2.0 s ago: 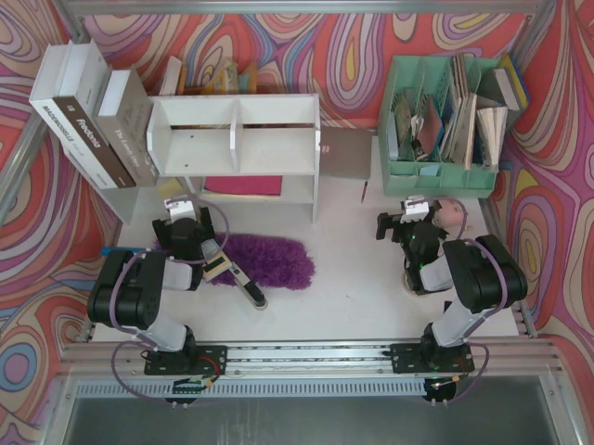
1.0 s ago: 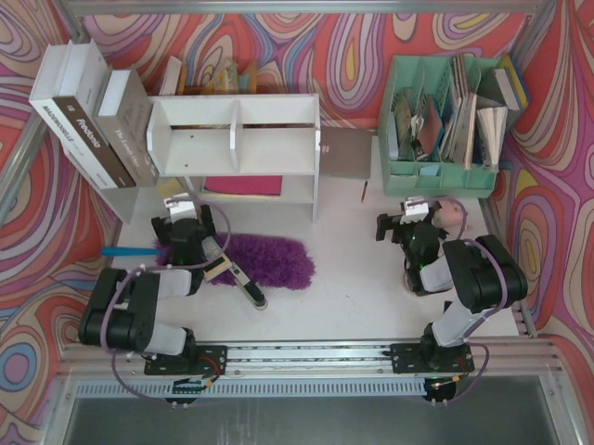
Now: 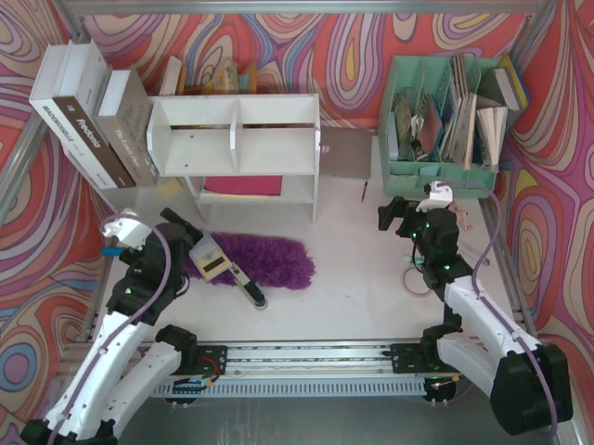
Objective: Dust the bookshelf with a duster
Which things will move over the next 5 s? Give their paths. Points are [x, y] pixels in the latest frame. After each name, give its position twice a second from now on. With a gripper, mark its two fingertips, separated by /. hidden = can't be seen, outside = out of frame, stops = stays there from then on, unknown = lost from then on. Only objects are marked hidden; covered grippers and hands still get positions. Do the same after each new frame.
robot's left gripper: [162, 249]/[187, 224] [186, 269]/[201, 253] [193, 280]/[201, 270] [199, 276]/[208, 265] [204, 277]/[212, 266] [208, 268]/[212, 262] [207, 264]/[210, 260] [199, 269]/[202, 265] [193, 275]/[196, 271] [191, 270]/[194, 266] [200, 280]/[203, 276]
robot's right gripper: [381, 207]/[411, 210] [378, 217]/[407, 219] [377, 220]/[405, 222] [374, 222]/[402, 224] [373, 223]/[400, 224] [370, 225]/[397, 226] [369, 226]/[396, 227] stops

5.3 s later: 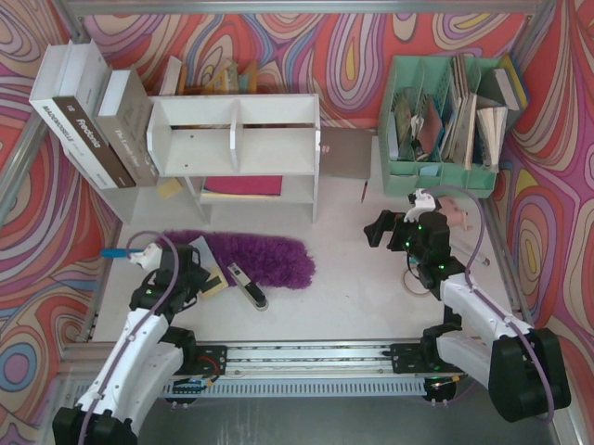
yellow and grey calculator: [204, 267] [202, 273] [202, 274] [202, 275] [191, 277] [179, 282] [151, 290] [144, 295] [137, 294] [134, 291] [134, 291]
robot's left gripper: [196, 285]/[205, 273] [192, 283]/[217, 263] [193, 284]/[219, 265] [199, 283]/[219, 267] [191, 282]/[209, 264] [174, 289]/[192, 270] [151, 302]/[161, 277] [144, 308]/[146, 283] [144, 308]/[142, 284] [142, 305]/[139, 276] [153, 293]/[161, 261]

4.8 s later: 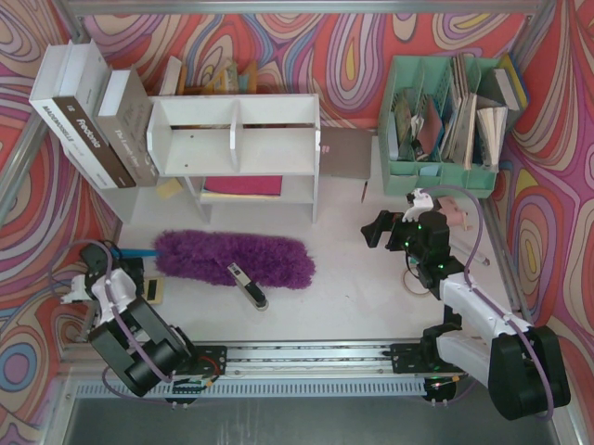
black and white stapler: [248, 286] [248, 286] [248, 286] [248, 286] [248, 286] [248, 286] [246, 288] [238, 286] [234, 288] [213, 292] [184, 294]
robot's left gripper: [144, 304]/[142, 274] [161, 290]/[174, 260] [197, 296]/[220, 277] [228, 289]/[251, 277] [242, 287]/[258, 279] [247, 289]/[256, 285] [243, 288]/[252, 284] [230, 282]/[239, 278] [229, 289]/[237, 284] [202, 285]/[210, 279] [163, 290]/[169, 282]

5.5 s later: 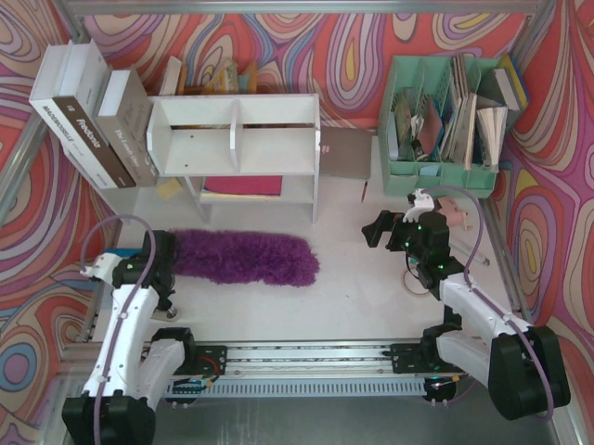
black and white stapler: [156, 297] [146, 302] [147, 304] [147, 305] [147, 307] [147, 308] [145, 312] stops
robot's left gripper: [145, 305]/[149, 296] [136, 313]/[139, 304] [140, 311]/[142, 303] [140, 312]/[142, 304] [141, 314]/[143, 305] [141, 316]/[143, 304] [143, 322]/[150, 290] [155, 291]/[171, 260] [168, 276]/[192, 250] stops
robot's right gripper: [364, 228]/[390, 228] [364, 228]/[390, 228] [364, 228]/[390, 228] [364, 228]/[390, 228] [364, 228]/[390, 228] [364, 229]/[390, 229] [364, 230]/[390, 230] [338, 241]/[362, 234] [301, 259]/[322, 240] [280, 270]/[296, 246] [273, 271]/[288, 248]

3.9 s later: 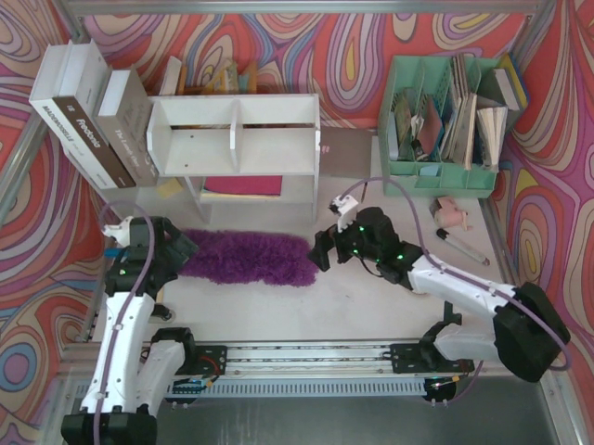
purple duster with blue handle: [229, 256] [229, 256] [229, 256] [234, 252] [246, 243] [252, 238] [254, 234] [257, 236] [259, 243] [262, 250] [272, 253]
robot's left gripper: [167, 275]/[191, 249] [168, 275]/[192, 250] [170, 275]/[193, 250] [173, 274]/[197, 249] [184, 270]/[209, 247] [187, 239]/[217, 223] [172, 243]/[204, 225] [216, 231]/[252, 232] [253, 232]/[281, 259] [270, 228]/[289, 263] [280, 242]/[289, 260]
robot's right gripper: [308, 254]/[330, 237] [283, 271]/[299, 247] [272, 269]/[287, 245] [286, 270]/[291, 261] [298, 263]/[298, 263] [301, 257]/[301, 257] [312, 253]/[312, 253] [316, 257]/[316, 257] [321, 260]/[321, 260] [325, 265]/[325, 265] [336, 258]/[336, 258]

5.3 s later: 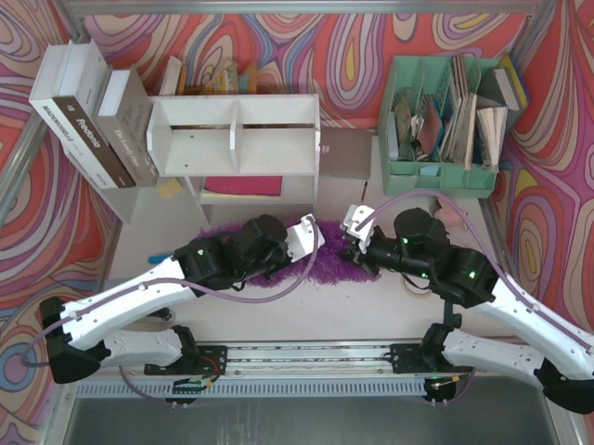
purple duster with blue handle: [278, 254] [278, 208] [278, 162] [273, 134] [269, 114] [247, 105] [226, 102] [226, 103] [214, 118] [204, 150] [208, 158]
robot's left gripper: [285, 250]/[287, 254] [284, 225]/[285, 226] [268, 179]/[269, 179] [266, 135]/[267, 135] [276, 130]/[277, 130] [259, 119]/[260, 119] [232, 109]/[232, 109] [233, 110]/[233, 110] [216, 113]/[232, 108] [197, 120]/[233, 105] [182, 162]/[217, 141]
robot's right gripper: [337, 251]/[337, 251] [345, 231]/[361, 210] [347, 232]/[366, 207] [301, 250]/[317, 224] [280, 240]/[296, 216] [281, 238]/[292, 221] [284, 242]/[292, 229] [285, 243]/[290, 235] [290, 244]/[295, 237] [301, 239]/[307, 231] [304, 241]/[309, 234]

